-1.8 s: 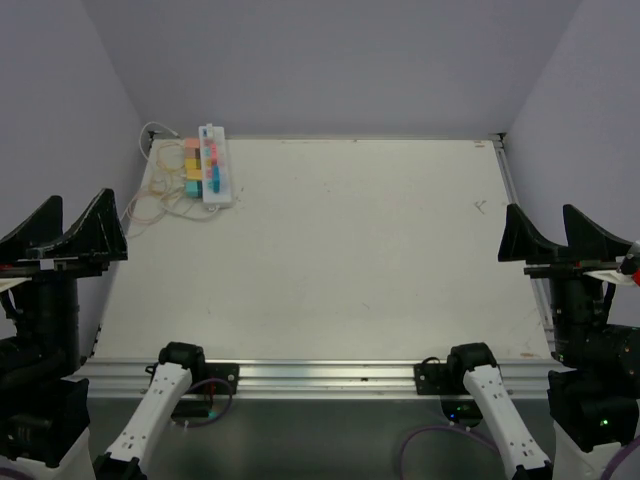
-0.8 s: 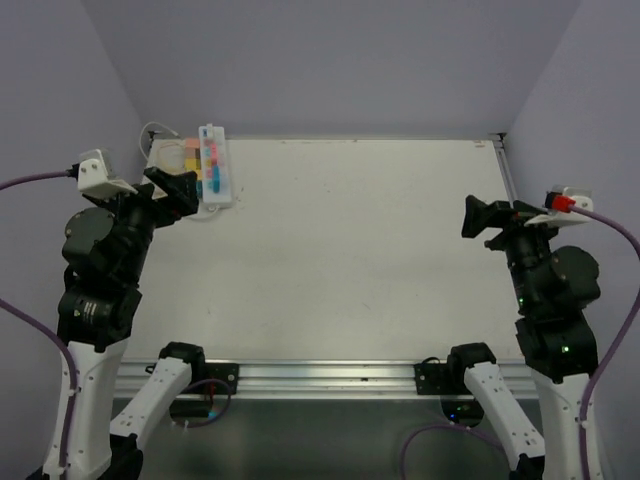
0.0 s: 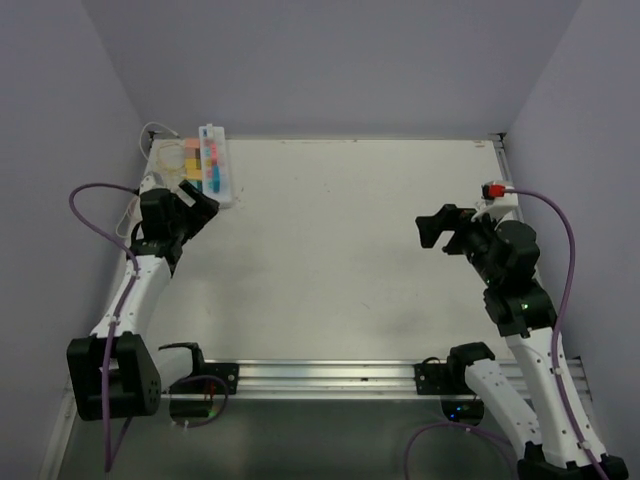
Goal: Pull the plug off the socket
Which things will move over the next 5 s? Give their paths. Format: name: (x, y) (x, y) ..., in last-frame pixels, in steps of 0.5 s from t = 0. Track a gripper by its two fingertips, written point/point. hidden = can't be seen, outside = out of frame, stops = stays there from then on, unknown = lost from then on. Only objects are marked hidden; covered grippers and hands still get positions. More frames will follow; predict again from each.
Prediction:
white power strip: (214, 166) (214, 166) (214, 166) (214, 166) (216, 167) (224, 178) (252, 192) (277, 203) (287, 213) (289, 218) (288, 219)
blue plug adapter: (216, 178) (216, 178) (216, 178) (216, 178) (218, 179) (227, 188) (256, 202) (282, 216) (295, 233) (299, 241) (297, 243)
pink plug adapter: (214, 154) (214, 154) (214, 154) (214, 154) (215, 155) (223, 164) (255, 177) (283, 190) (297, 206) (301, 214) (300, 215)
white plug adapter: (210, 132) (210, 132) (210, 132) (210, 132) (211, 133) (218, 142) (252, 156) (283, 168) (297, 180) (302, 187) (302, 189)
robot's left gripper: (194, 224)/(216, 203) (195, 218)/(205, 197) (198, 208)/(206, 190) (203, 207)/(210, 191) (208, 203)/(212, 195) (218, 214)/(220, 206) (245, 225)/(248, 218) (268, 239)/(274, 234) (277, 254)/(285, 250) (274, 256)/(284, 254) (270, 256)/(280, 255)
robot's right gripper: (418, 217)/(452, 217) (403, 227)/(437, 221) (402, 229)/(435, 218) (400, 230)/(432, 219) (397, 232)/(429, 220) (387, 235)/(416, 225) (369, 241)/(391, 242) (362, 253)/(383, 257) (355, 261)/(379, 265) (326, 253)/(351, 258) (303, 239)/(321, 245)

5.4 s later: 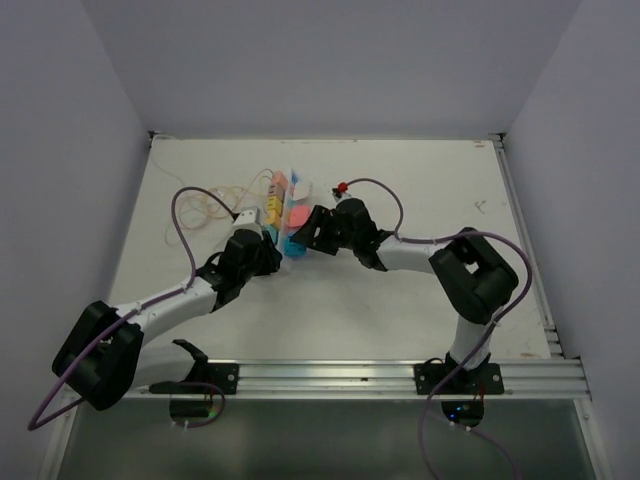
white power strip: (286, 219) (285, 219) (278, 218) (261, 217) (255, 217) (254, 218) (256, 218) (259, 218) (265, 219) (273, 220) (277, 221)
blue plug adapter: (295, 244) (295, 244) (298, 244) (306, 244) (323, 219) (344, 194) (335, 196) (337, 199) stops
pink plug adapter: (299, 216) (298, 217) (290, 215) (273, 212) (266, 212) (266, 213) (269, 214) (272, 214) (279, 216) (286, 219) (290, 220)
white plug adapter: (301, 190) (300, 190) (290, 189) (268, 187) (261, 187) (263, 188) (267, 189) (271, 189) (280, 191) (289, 193) (294, 194)
robot's left gripper: (269, 256)/(280, 255) (268, 255)/(279, 254) (269, 258)/(279, 256) (254, 257)/(264, 253) (247, 255)/(257, 252) (248, 255)/(258, 253) (249, 255)/(260, 253) (250, 255)/(261, 253) (255, 256)/(265, 255) (259, 257)/(270, 256) (262, 258)/(273, 258)
robot's right gripper: (292, 238)/(306, 243) (289, 243)/(293, 244) (293, 244)/(295, 246) (300, 242)/(302, 244) (322, 228)/(325, 231) (341, 192)/(344, 195) (330, 194)/(333, 197) (332, 186)/(352, 202) (359, 215)/(384, 228) (313, 237)/(332, 246) (296, 222)/(310, 232)

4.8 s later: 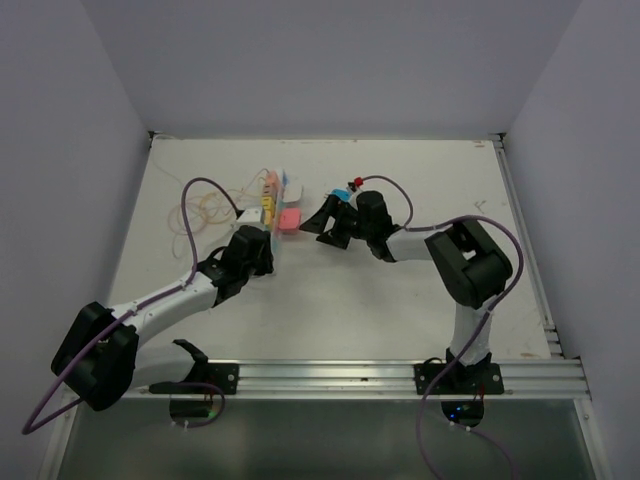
white power strip: (276, 221) (278, 222) (280, 222) (282, 223) (284, 223) (269, 223) (263, 222) (259, 222) (260, 222) stops
pink plug adapter: (289, 220) (292, 221) (294, 221) (297, 222) (299, 223) (308, 219) (338, 205) (370, 190) (370, 185) (369, 192) (381, 198)
white plug adapter: (293, 194) (295, 194) (297, 194) (300, 195) (302, 196) (282, 193) (275, 194) (270, 194) (272, 195) (276, 197) (280, 198)
robot's right gripper: (301, 227)/(317, 237) (290, 214)/(303, 223) (292, 221)/(295, 224) (294, 219)/(295, 222) (299, 222)/(301, 225) (307, 220)/(308, 223) (316, 210)/(317, 213) (368, 190)/(370, 193) (369, 184)/(371, 187) (368, 181)/(373, 195) (379, 186)/(392, 206)

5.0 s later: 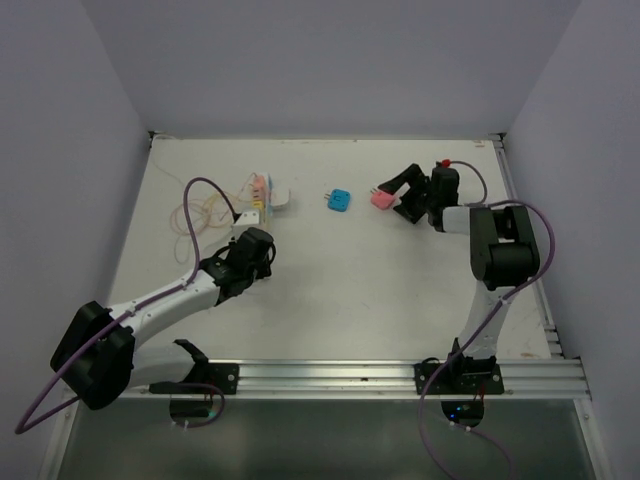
white power strip: (265, 223) (270, 224) (276, 226) (278, 227) (281, 227) (283, 228) (285, 229) (289, 231) (287, 231) (265, 229) (261, 229)
white plug adapter: (280, 198) (286, 200) (292, 202) (294, 203) (298, 205) (300, 207) (303, 209) (309, 212) (314, 214) (323, 209) (366, 207)
robot's left gripper: (255, 263)/(266, 262) (257, 264)/(268, 264) (260, 265)/(271, 265) (262, 266)/(273, 266) (265, 267)/(276, 267) (265, 267)/(276, 267) (265, 267)/(276, 268) (265, 270)/(276, 270) (265, 272)/(276, 270) (252, 270)/(263, 267) (251, 270)/(262, 267)
robot's right gripper: (380, 187)/(395, 207) (376, 211)/(395, 228) (313, 205)/(327, 215) (301, 203)/(313, 213) (292, 200)/(302, 209) (293, 201)/(297, 207) (297, 203)/(299, 206) (303, 206)/(305, 209) (309, 208)/(311, 211) (316, 205)/(318, 208) (365, 200)/(368, 203)

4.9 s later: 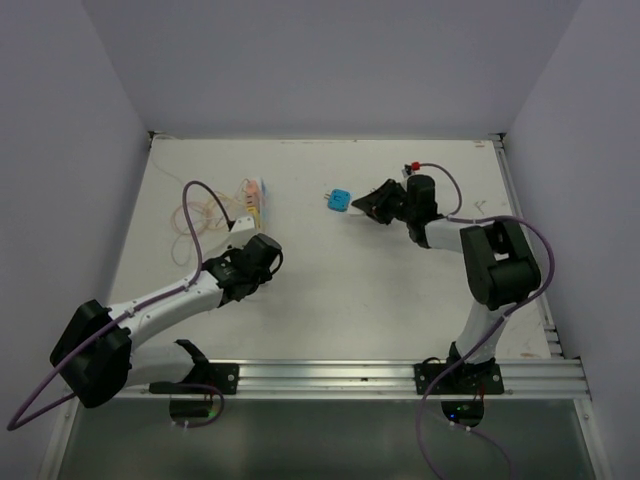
white power strip: (261, 229) (261, 229) (261, 229) (262, 229) (264, 229) (269, 231) (284, 234) (295, 235) (306, 236) (312, 239) (310, 241)
white plug adapter: (358, 209) (402, 199) (409, 201) (412, 206) stops
robot's left gripper: (251, 270)/(262, 267) (252, 270)/(263, 268) (253, 270)/(264, 268) (254, 270)/(265, 268) (255, 270)/(266, 269) (260, 272)/(271, 270) (275, 261)/(286, 259) (283, 266)/(293, 264) (291, 276)/(302, 276) (293, 278)/(312, 279) (292, 276)/(317, 276)
robot's right gripper: (353, 203)/(356, 206) (398, 193)/(400, 197) (407, 195)/(408, 199) (405, 190)/(416, 209) (422, 213)/(442, 236) (401, 226)/(420, 245) (360, 238)/(378, 249) (338, 259)/(359, 266) (319, 276)/(342, 283) (316, 272)/(340, 279) (321, 274)/(346, 278)

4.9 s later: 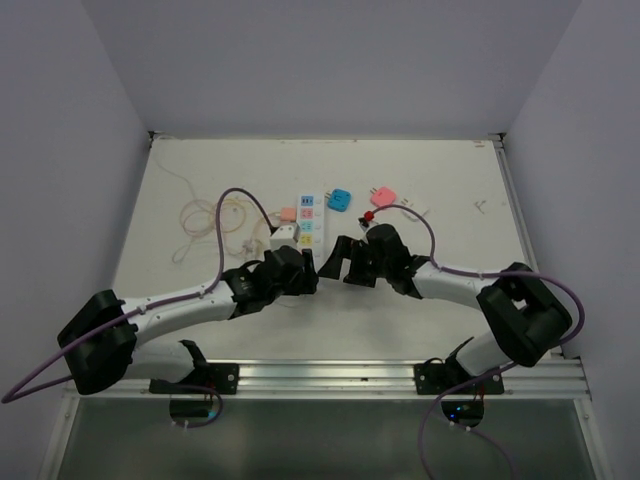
robot's left gripper: (295, 277)/(317, 278) (259, 246)/(291, 238) (213, 250)/(242, 236) (219, 263)/(247, 250) (220, 263)/(248, 251) (221, 264)/(248, 252) (233, 271)/(255, 258) (258, 277)/(283, 264) (268, 269)/(289, 255) (276, 262)/(291, 253) (282, 258)/(291, 253)
robot's right gripper: (318, 273)/(343, 278) (306, 275)/(336, 271) (292, 284)/(325, 274) (294, 282)/(328, 274) (292, 284)/(326, 278) (297, 287)/(325, 282) (304, 287)/(332, 284) (302, 280)/(327, 281) (300, 279)/(324, 280) stops

